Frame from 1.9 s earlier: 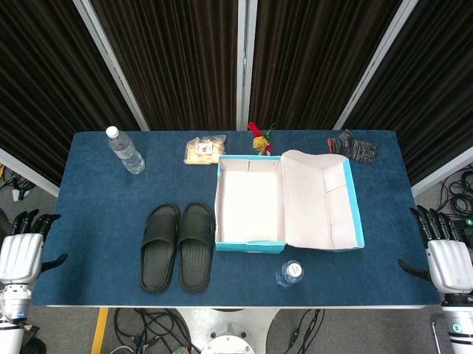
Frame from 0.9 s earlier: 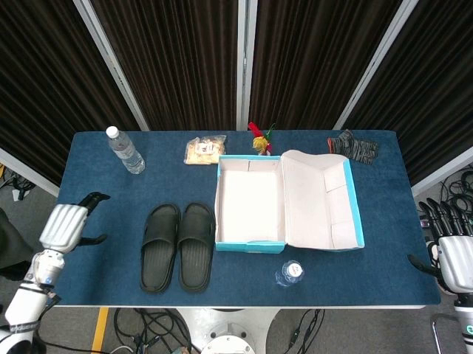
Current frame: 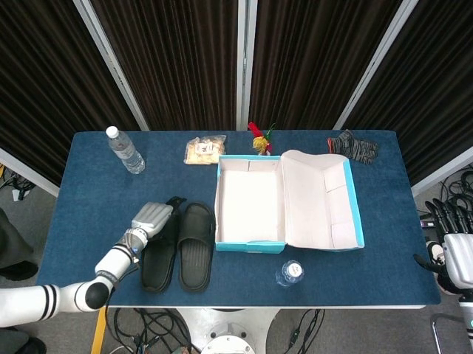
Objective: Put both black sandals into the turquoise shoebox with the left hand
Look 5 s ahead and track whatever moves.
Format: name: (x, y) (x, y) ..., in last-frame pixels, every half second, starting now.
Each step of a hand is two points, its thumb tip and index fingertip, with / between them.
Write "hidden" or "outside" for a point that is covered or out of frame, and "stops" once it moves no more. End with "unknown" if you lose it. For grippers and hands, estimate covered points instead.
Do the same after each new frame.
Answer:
black sandal: (196, 246) (196, 246) (196, 246) (195, 245) (179, 225) (201, 198) (235, 191) (252, 193) (256, 199) (258, 204) (258, 205)
left hand: (171, 236)/(186, 200) (180, 238)/(193, 207) (186, 236)/(198, 209) (187, 232)/(195, 217) (170, 215)/(175, 196) (188, 192)/(191, 162) (223, 186)/(226, 154) (241, 187)/(245, 157) (245, 193)/(250, 165) (248, 198)/(253, 171) (249, 198)/(257, 165)
right hand: (415, 255)/(426, 202) (416, 255)/(428, 202) (418, 257)/(432, 204) (419, 258)/(435, 206) (417, 257)/(432, 205) (414, 256)/(427, 203) (413, 254)/(424, 200) (414, 252)/(425, 198) (416, 251)/(427, 197) stops

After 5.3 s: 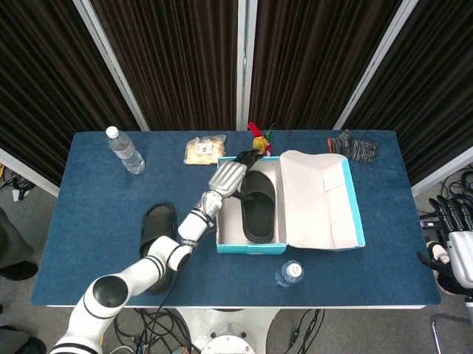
black sandal: (158, 247) (158, 247) (158, 247) (158, 247) (158, 247) (158, 247) (158, 247) (157, 248) (159, 249) (163, 244) (168, 219)
left hand: (252, 198)/(264, 156) (248, 221)/(271, 178) (245, 232)/(268, 195) (232, 223)/(250, 182) (182, 217)/(195, 171) (141, 233)/(150, 194) (146, 239)/(156, 208) (149, 238)/(157, 214) (153, 239)/(161, 219) (155, 234)/(163, 214) (158, 215)/(161, 188)
right hand: (418, 253)/(429, 199) (414, 254)/(425, 201) (415, 256)/(426, 202) (415, 255)/(427, 201) (410, 254)/(421, 200) (403, 252)/(411, 199) (403, 252)/(410, 198) (403, 252)/(411, 199) (404, 252)/(413, 199) stops

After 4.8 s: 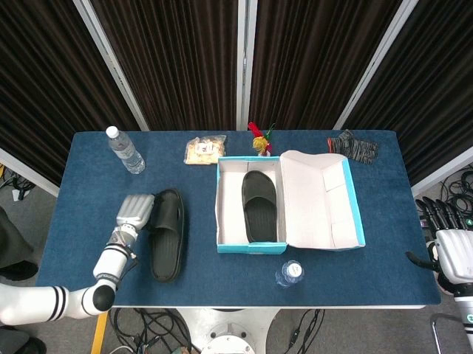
black sandal: (166, 235) (171, 196) (212, 191) (231, 190) (235, 196) (236, 201) (236, 204) stops
left hand: (157, 227)/(160, 203) (160, 196)/(162, 165) (200, 190)/(205, 158) (220, 188)/(224, 157) (223, 193)/(227, 163) (224, 198)/(228, 169) (225, 203)/(228, 174) (225, 204)/(236, 167) (222, 203)/(232, 156) (233, 196)/(239, 165) (240, 195)/(250, 172)

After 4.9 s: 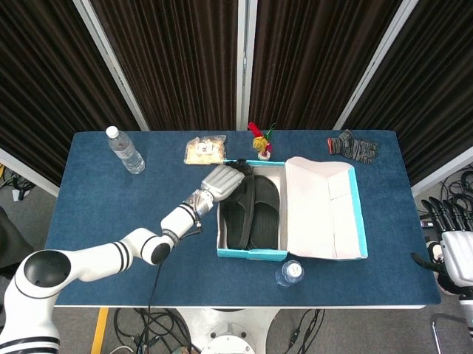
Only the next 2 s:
left hand: (242, 194)/(251, 170) (234, 201)/(245, 177) (197, 179)/(205, 159) (116, 216)/(117, 190) (68, 237)/(64, 209)
right hand: (412, 254)/(422, 201) (412, 254)/(422, 201) (415, 256)/(429, 203) (413, 259)/(425, 208) (411, 261)/(423, 212)

